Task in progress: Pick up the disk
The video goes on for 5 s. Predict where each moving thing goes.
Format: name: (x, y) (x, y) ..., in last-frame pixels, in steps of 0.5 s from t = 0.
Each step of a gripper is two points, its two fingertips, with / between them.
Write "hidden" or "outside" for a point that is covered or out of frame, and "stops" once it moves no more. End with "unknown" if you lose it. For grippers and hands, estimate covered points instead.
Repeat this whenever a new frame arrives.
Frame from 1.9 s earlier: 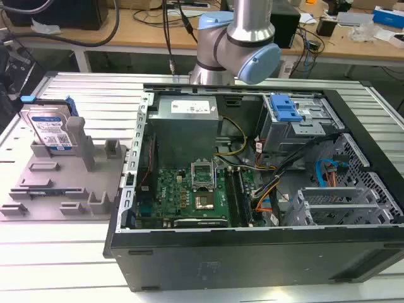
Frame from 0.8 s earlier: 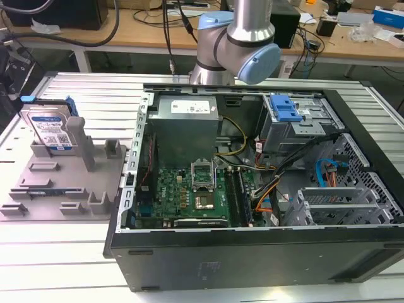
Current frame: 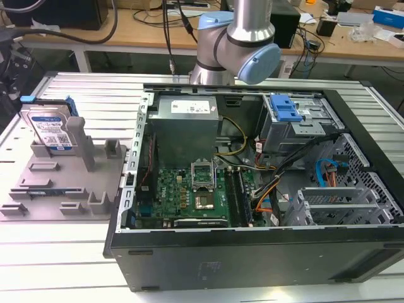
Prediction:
gripper: (13, 109)/(13, 109) (13, 109)/(12, 109) (12, 110)/(12, 110) (12, 110)/(11, 110) (11, 111)/(11, 111) (11, 111)/(10, 111) (10, 111)/(10, 111) (10, 112)/(10, 112) (13, 110)/(7, 115) (15, 107)/(2, 119) (15, 106)/(2, 120)

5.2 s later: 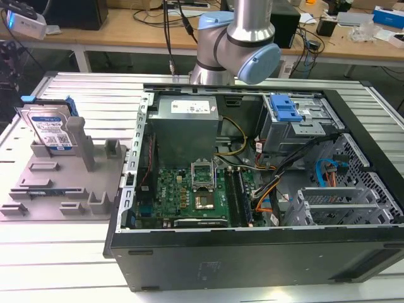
gripper: (14, 106)/(2, 120) (14, 106)/(3, 120) (16, 102)/(6, 115) (21, 91)/(11, 104) (20, 86)/(11, 97) (20, 86)/(10, 97) (22, 86)/(13, 97) (25, 86)/(17, 97) (26, 88)/(17, 98) (27, 88)/(18, 99) (28, 90)/(19, 102)

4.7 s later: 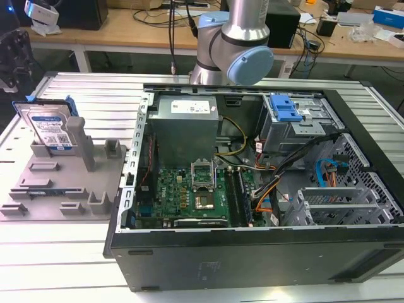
gripper: (27, 89)/(18, 100) (28, 91)/(20, 102) (29, 94)/(21, 105) (30, 96)/(22, 107) (31, 97)/(23, 109) (33, 100)/(25, 111) (34, 102)/(26, 113) (35, 105)/(28, 116) (36, 106)/(28, 118) stops

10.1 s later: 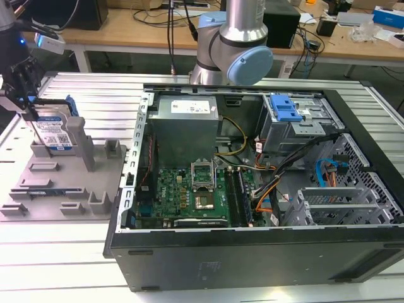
hard disk in blue caddy: (54, 127) (54, 127) (54, 126) (53, 124) (50, 120) (47, 113) (42, 104) (38, 94) (32, 81) (25, 66) (18, 50)
gripper: (35, 111)/(30, 119) (35, 111)/(30, 119) (34, 110)/(29, 119) (32, 108)/(27, 116) (30, 104)/(25, 112) (27, 98)/(21, 106) (21, 88)/(15, 96) (16, 79)/(9, 87) (5, 59)/outside outside outside

